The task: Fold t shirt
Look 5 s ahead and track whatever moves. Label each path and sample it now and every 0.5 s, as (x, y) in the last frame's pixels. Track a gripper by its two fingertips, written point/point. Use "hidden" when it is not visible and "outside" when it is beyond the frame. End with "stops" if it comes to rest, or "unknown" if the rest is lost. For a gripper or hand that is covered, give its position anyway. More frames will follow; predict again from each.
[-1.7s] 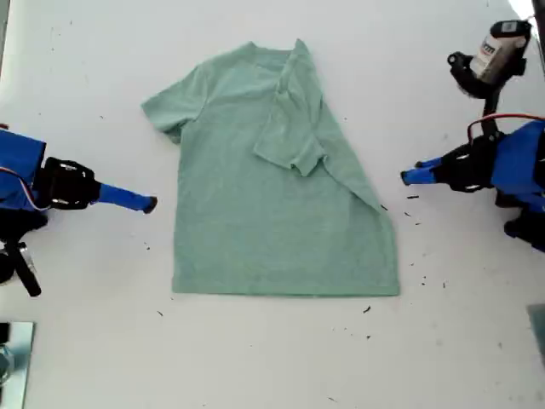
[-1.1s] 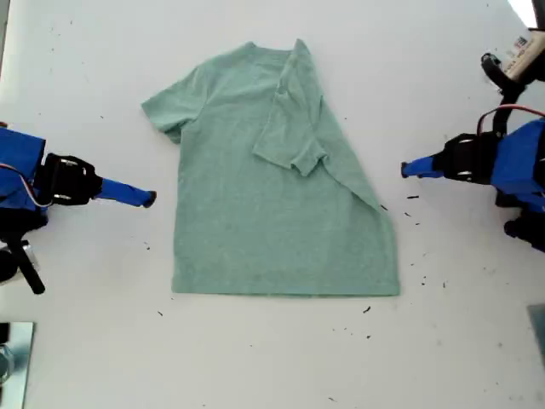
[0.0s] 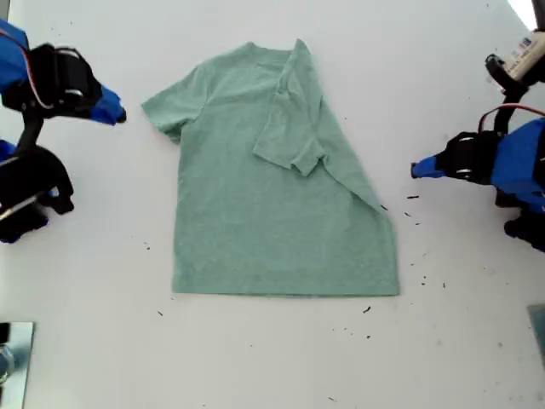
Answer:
robot's left gripper: (136, 115)/(136, 115) (152, 85)/(120, 89) (157, 108)/(128, 112) (168, 102)/(167, 102) (198, 79)/(197, 79) (283, 129)/(281, 129) (244, 78)/(221, 78) (158, 175)/(157, 176) (151, 189)/(151, 189) stops
robot's right gripper: (419, 173)/(417, 172) (419, 172)/(417, 172) (419, 172)/(417, 172) (419, 172)/(417, 172) (419, 174)/(417, 173) (419, 174)/(417, 173) (419, 175)/(417, 174) (419, 176)/(417, 175) (436, 177)/(434, 178) (408, 203)/(378, 214) (387, 234)/(361, 242)

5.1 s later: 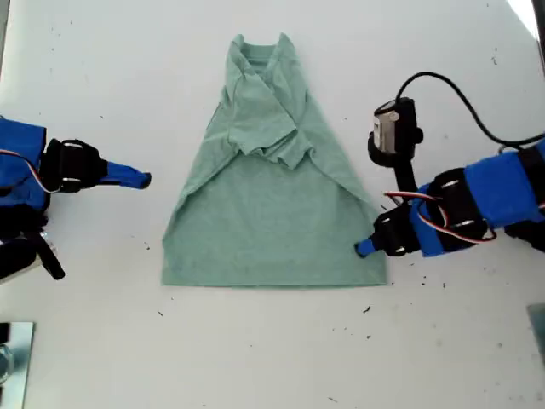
mint green t-shirt: (272, 187) (302, 191) (301, 190) (289, 188) (288, 187) (288, 187) (288, 187) (288, 187) (288, 187) (273, 189) (258, 189)
robot's left gripper: (151, 189)/(151, 189) (151, 189)/(151, 189) (151, 189)/(151, 189) (151, 189)/(151, 189) (151, 189)/(151, 189) (151, 189)/(151, 189) (146, 206)/(146, 206) (194, 256)/(186, 254) (224, 272)/(199, 266) (225, 268)/(225, 268) (201, 250)/(201, 250)
robot's right gripper: (387, 236)/(366, 242) (409, 228)/(407, 229) (385, 213)/(383, 214) (319, 249)/(311, 253) (360, 230)/(336, 244) (432, 196)/(430, 197) (431, 191)/(429, 191) (429, 190)/(427, 191) (427, 189)/(425, 190) stops

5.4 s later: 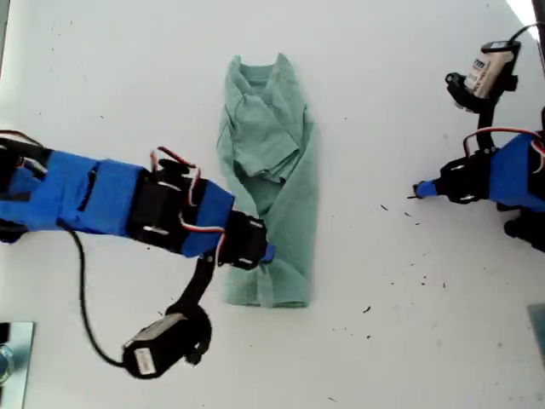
mint green t-shirt: (268, 185) (267, 177) (267, 177) (267, 177) (267, 177) (267, 177) (267, 178) (266, 190) (268, 202) (270, 183) (271, 161)
robot's left gripper: (276, 261)/(275, 261) (291, 235)/(269, 229) (186, 208)/(167, 207) (145, 212)/(144, 213) (200, 233)/(181, 230) (238, 258)/(214, 249) (248, 266)/(228, 257) (259, 286)/(258, 285) (259, 306)/(259, 305) (268, 194)/(268, 194) (243, 94)/(217, 95)
robot's right gripper: (425, 188)/(423, 188) (424, 188)/(422, 188) (424, 188)/(422, 188) (426, 190)/(424, 191) (373, 207)/(351, 220) (325, 240)/(298, 258) (308, 261)/(286, 277) (305, 275)/(302, 278) (302, 300)/(300, 303) (285, 183)/(282, 186) (337, 68)/(301, 73)

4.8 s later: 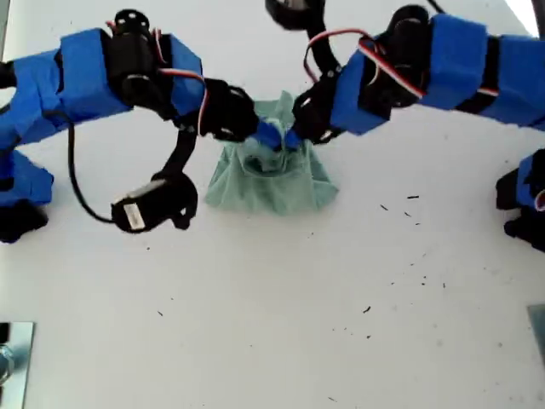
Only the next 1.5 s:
robot's left gripper: (264, 138)/(243, 135) (203, 79)/(178, 83) (149, 172)/(148, 172) (151, 198)/(145, 199)
robot's right gripper: (300, 118)/(287, 124) (390, 75)/(363, 75) (423, 162)/(407, 163) (420, 172)/(407, 175)

